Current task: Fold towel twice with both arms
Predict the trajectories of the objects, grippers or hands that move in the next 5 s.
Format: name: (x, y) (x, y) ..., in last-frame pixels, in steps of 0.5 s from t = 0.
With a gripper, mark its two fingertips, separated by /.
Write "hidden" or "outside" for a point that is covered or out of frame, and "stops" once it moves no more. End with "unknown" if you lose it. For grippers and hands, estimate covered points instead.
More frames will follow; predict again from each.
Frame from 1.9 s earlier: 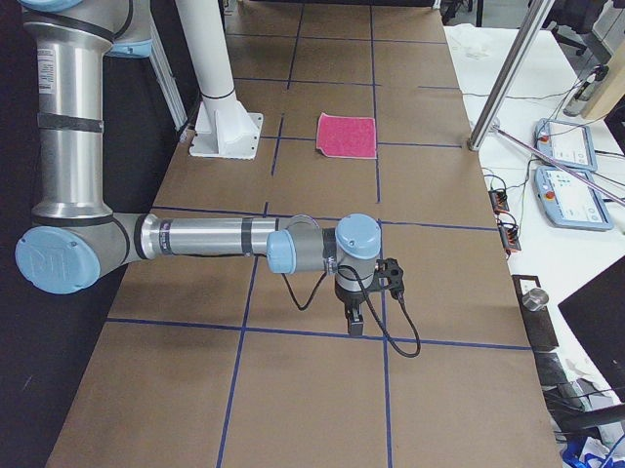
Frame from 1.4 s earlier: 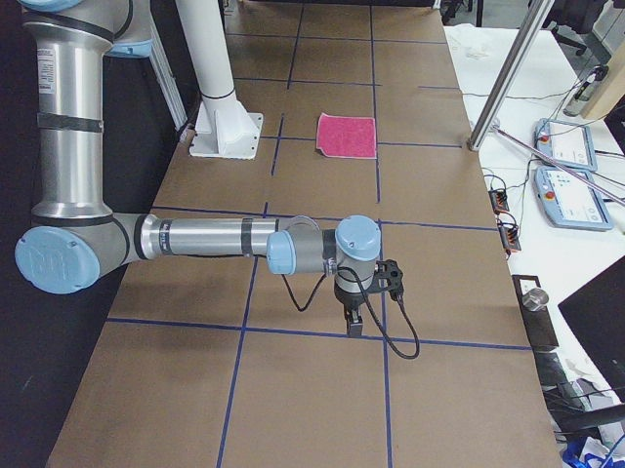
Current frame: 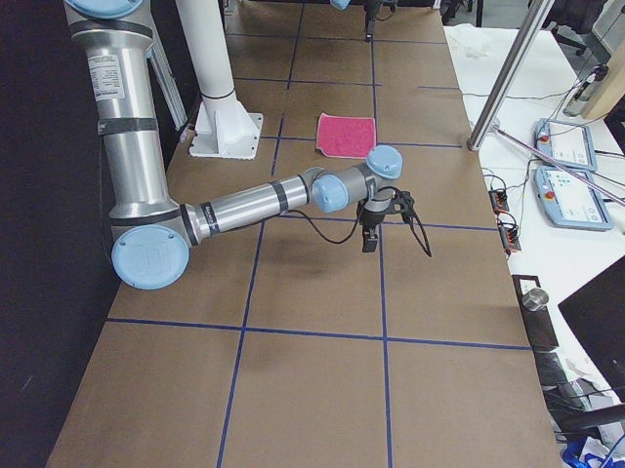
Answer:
robot's left gripper: (365, 34)/(366, 43) (356, 64)/(360, 75) (340, 84)/(349, 96) (327, 94)/(337, 106) (316, 98)/(327, 109) (315, 99)/(325, 110) (317, 101)/(327, 113) (319, 107)/(330, 118) (319, 108)/(329, 118) (319, 112)/(325, 119) (319, 114)/(323, 119)
robot's right gripper: (362, 224)/(365, 249) (353, 172)/(349, 193) (335, 146)/(327, 163) (327, 137)/(318, 153) (330, 135)/(321, 150) (337, 138)/(326, 152) stops

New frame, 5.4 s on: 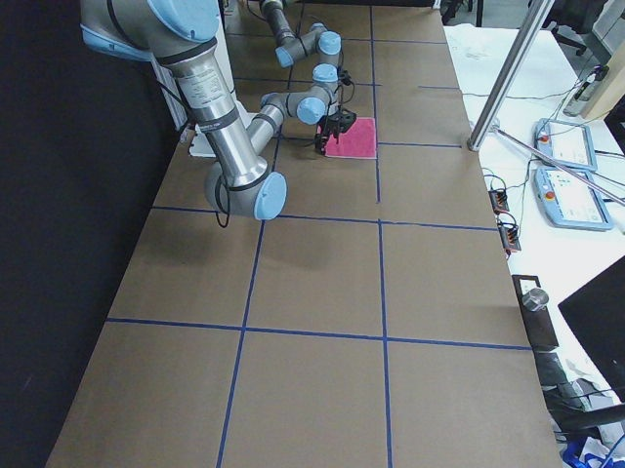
robot's left gripper: (320, 116)/(322, 117) (321, 117)/(321, 117) (321, 117)/(321, 117) (321, 116)/(321, 117) (321, 116)/(321, 116) (321, 116)/(321, 116) (321, 116)/(322, 116) (321, 116)/(322, 116) (321, 115)/(322, 115) (315, 108)/(315, 108) (310, 103)/(310, 103)
robot's right gripper: (335, 139)/(324, 153) (334, 139)/(322, 153) (323, 142)/(311, 155) (325, 143)/(312, 156) (326, 143)/(314, 156) (325, 145)/(316, 155) (321, 150)/(320, 151) (321, 150)/(321, 150) (323, 147)/(323, 147) (319, 142)/(319, 142) (314, 135)/(314, 135)

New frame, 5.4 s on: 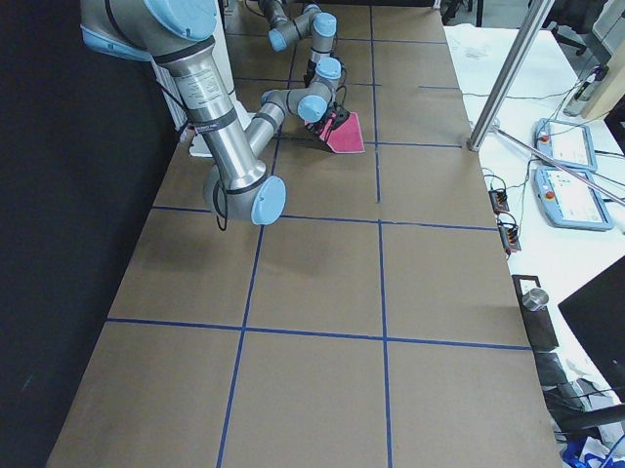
robot's left gripper: (310, 104)/(310, 104) (316, 102)/(316, 102) (325, 103)/(325, 103) (329, 106)/(329, 106) (334, 107)/(334, 107) (340, 109)/(340, 109) (345, 107)/(345, 107) (349, 106)/(349, 106) (350, 107)/(352, 108) (350, 99)/(363, 105) (352, 88)/(363, 94)
robot's right gripper: (316, 135)/(316, 135) (322, 139)/(322, 139) (328, 139)/(328, 139) (335, 138)/(335, 138) (341, 141)/(341, 141) (344, 141)/(344, 141) (350, 140)/(350, 140) (354, 140)/(353, 140) (358, 140)/(357, 141) (379, 136)/(368, 147) (384, 145)/(372, 162)

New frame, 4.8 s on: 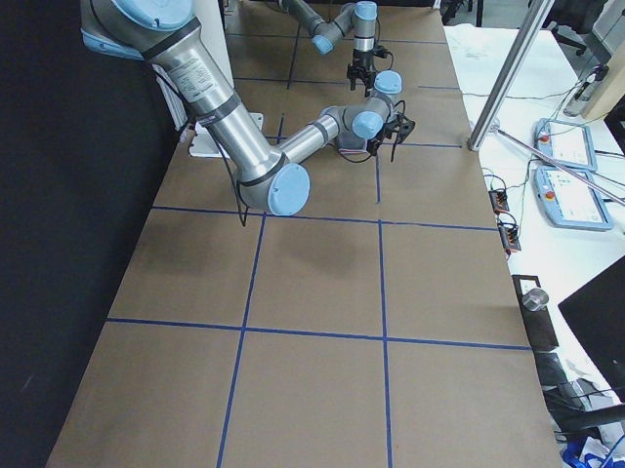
robot's left gripper: (352, 92)/(365, 98) (350, 88)/(358, 94) (340, 101)/(346, 109) (337, 105)/(344, 113) (336, 108)/(341, 115) (335, 109)/(340, 116) (334, 112)/(337, 117) (334, 114)/(336, 117) (334, 115)/(335, 115) (335, 113)/(335, 113) (339, 109)/(339, 109)
robot's right gripper: (387, 139)/(373, 155) (376, 157)/(368, 177) (368, 185)/(366, 206) (365, 223)/(368, 247) (369, 239)/(373, 264) stops

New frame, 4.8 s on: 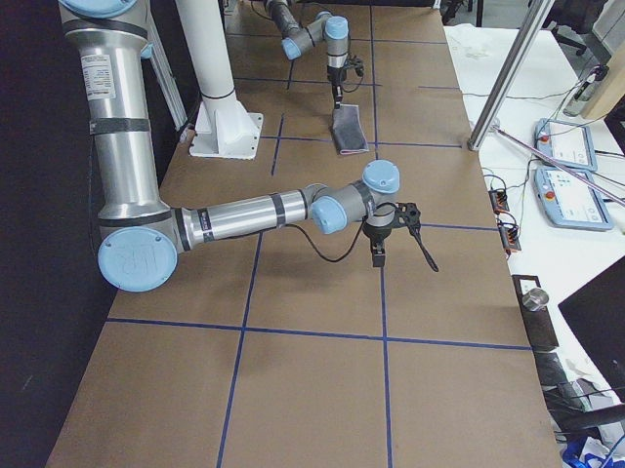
robot's left gripper: (337, 109)/(337, 109) (345, 115)/(345, 115) (351, 130)/(351, 131) (349, 142)/(348, 142) (348, 145)/(348, 146) (351, 141)/(348, 149) (359, 122)/(351, 138) (370, 79)/(364, 91) (381, 32)/(376, 41) (377, 8)/(373, 17) (368, 3)/(365, 11)
robot's right gripper: (373, 239)/(376, 265) (372, 240)/(375, 266) (372, 242)/(374, 268) (370, 244)/(372, 271) (370, 245)/(372, 272) (371, 244)/(372, 272) (374, 242)/(375, 270) (378, 246)/(383, 275) (382, 254)/(390, 285) (371, 277)/(379, 309) (355, 301)/(362, 335)

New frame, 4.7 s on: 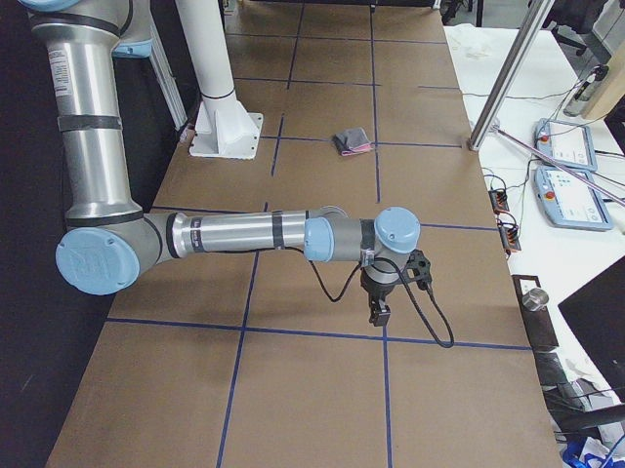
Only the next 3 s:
robot's left gripper: (375, 5)/(371, 14) (364, 3)/(361, 10) (353, 4)/(349, 11) (349, 1)/(345, 8) outside stops
robot's right gripper: (365, 286)/(373, 319) (346, 309)/(353, 343) (333, 318)/(339, 353) (338, 315)/(343, 349) (341, 311)/(346, 345) stops

